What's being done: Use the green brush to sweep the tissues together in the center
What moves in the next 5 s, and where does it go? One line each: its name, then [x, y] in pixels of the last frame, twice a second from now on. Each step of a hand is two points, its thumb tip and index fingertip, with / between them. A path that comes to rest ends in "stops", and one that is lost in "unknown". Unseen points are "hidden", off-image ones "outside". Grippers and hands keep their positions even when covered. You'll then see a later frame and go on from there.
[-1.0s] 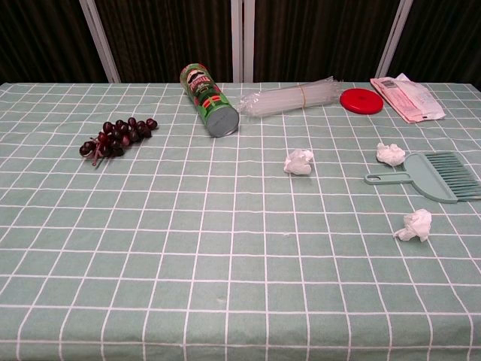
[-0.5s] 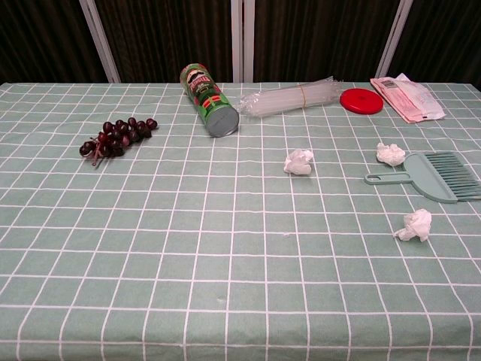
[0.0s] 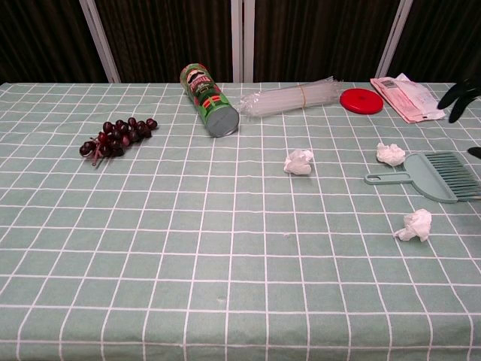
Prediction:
green brush: [431, 178] [431, 178] [431, 178] [431, 178] [434, 177] [436, 163] [407, 139] [363, 139] [336, 141] [363, 129] [440, 169]
crumpled white tissue: [390, 154] [390, 154] [390, 154] [391, 155] [391, 156] [393, 156] [392, 157] [365, 166] [320, 180] [309, 183] [306, 183]
silver and black robot hand: [468, 150]/[451, 121] [397, 172]/[379, 147] [384, 186]/[369, 165] [383, 187]/[370, 170] [383, 183]/[372, 168] [390, 153]/[383, 137] [374, 112]/[369, 100] [336, 108]/[332, 96] [316, 102]/[312, 86] [347, 86]/[345, 66] [430, 129]/[427, 110]

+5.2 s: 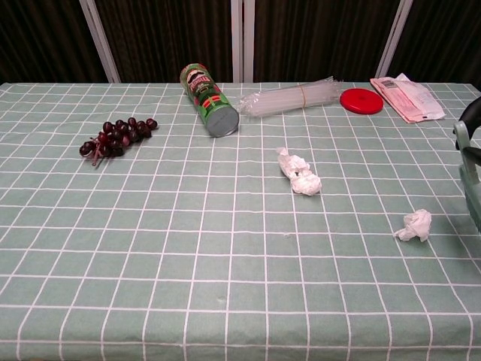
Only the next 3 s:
green brush: [471, 188] [401, 184] [332, 160] [294, 152] [303, 145] [399, 144] [415, 162]
crumpled white tissue: [292, 164] [292, 164] [291, 163] [281, 154] stops
crumpled white tissue: [306, 183] [306, 183] [303, 182] [281, 176] [277, 175] stops
crumpled white tissue: [414, 226] [386, 216] [329, 198] [295, 192] [290, 191] stops
silver and black robot hand: [464, 150]/[460, 132] [387, 138]/[388, 123] [306, 114]/[309, 101] [266, 109]/[268, 94] [275, 101]/[277, 86] [359, 119]/[355, 105] [388, 146]/[372, 112]

